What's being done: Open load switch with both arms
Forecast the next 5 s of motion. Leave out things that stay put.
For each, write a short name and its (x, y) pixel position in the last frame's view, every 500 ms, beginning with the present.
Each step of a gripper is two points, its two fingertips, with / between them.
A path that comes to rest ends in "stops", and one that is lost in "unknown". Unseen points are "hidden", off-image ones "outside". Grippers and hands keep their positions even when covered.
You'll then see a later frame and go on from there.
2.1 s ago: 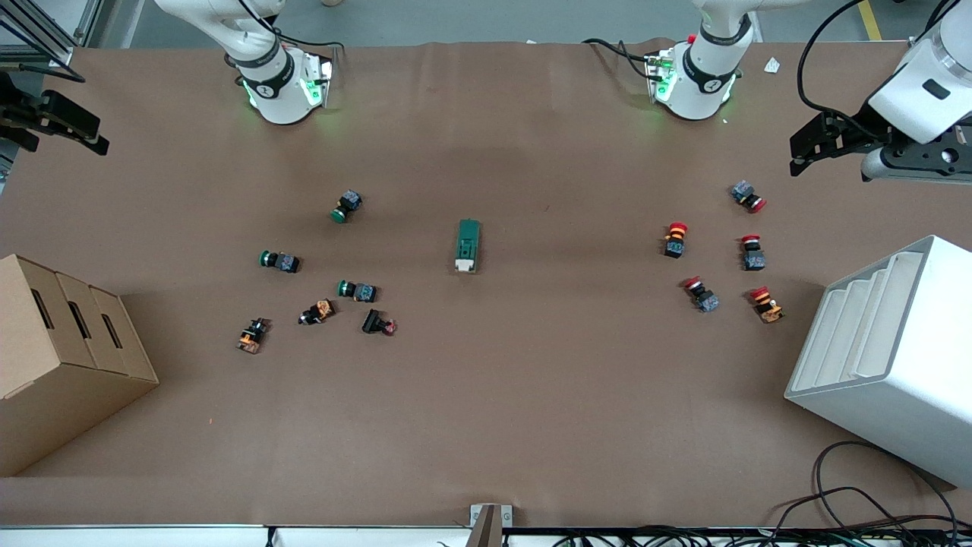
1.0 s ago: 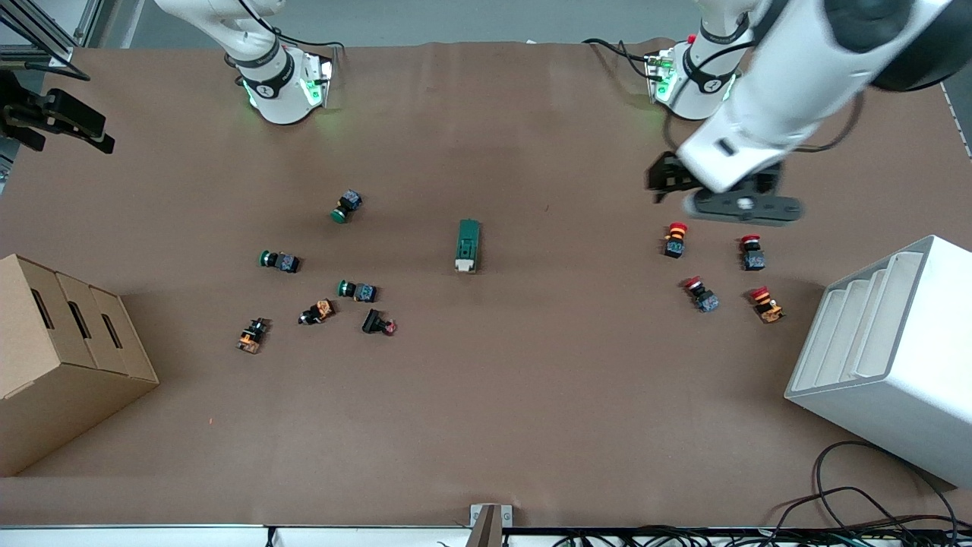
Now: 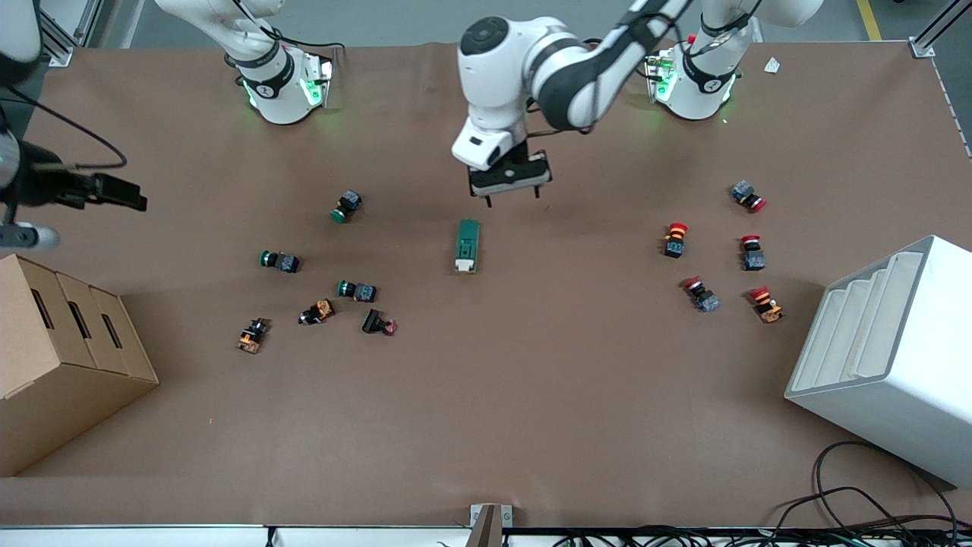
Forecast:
robot's left gripper: (492, 205)/(536, 196) (467, 208)/(505, 200) (456, 216)/(493, 211) (449, 221)/(485, 222) (454, 228)/(490, 231) stops
robot's right gripper: (86, 202)/(143, 204) (148, 222)/(198, 237) (284, 236)/(321, 267) (379, 252)/(399, 292) (440, 258)/(446, 298) (457, 238)/(463, 276) (452, 220)/(459, 258) (454, 208)/(463, 246) (453, 196)/(462, 234) (455, 190)/(465, 228) (456, 190)/(466, 227)

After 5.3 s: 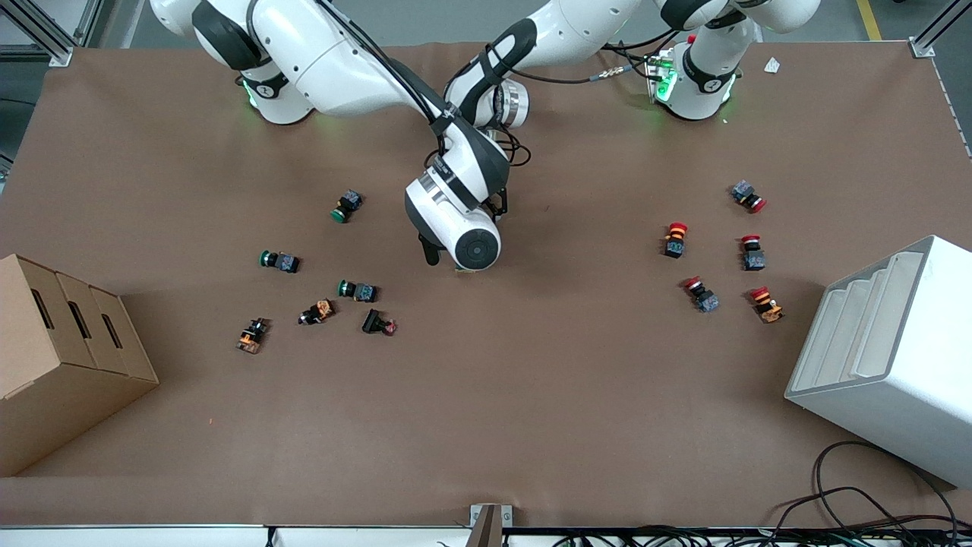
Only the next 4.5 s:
robot's left gripper: (456, 229)/(492, 232) (456, 231)/(492, 234) (438, 223)/(476, 220) (438, 219)/(481, 206) (517, 249)/(563, 223) (620, 249)/(672, 224) (785, 218)/(847, 205) (808, 180)/(874, 177) (799, 161)/(864, 161) (799, 160)/(865, 163)
robot's right gripper: (457, 190)/(466, 227) (447, 202)/(459, 240) (340, 244)/(371, 280) (213, 272)/(262, 287) (120, 279)/(174, 277) (97, 271)/(153, 268) (89, 259)/(146, 256) (78, 239)/(138, 235) (85, 214)/(146, 210) (59, 182)/(123, 179)

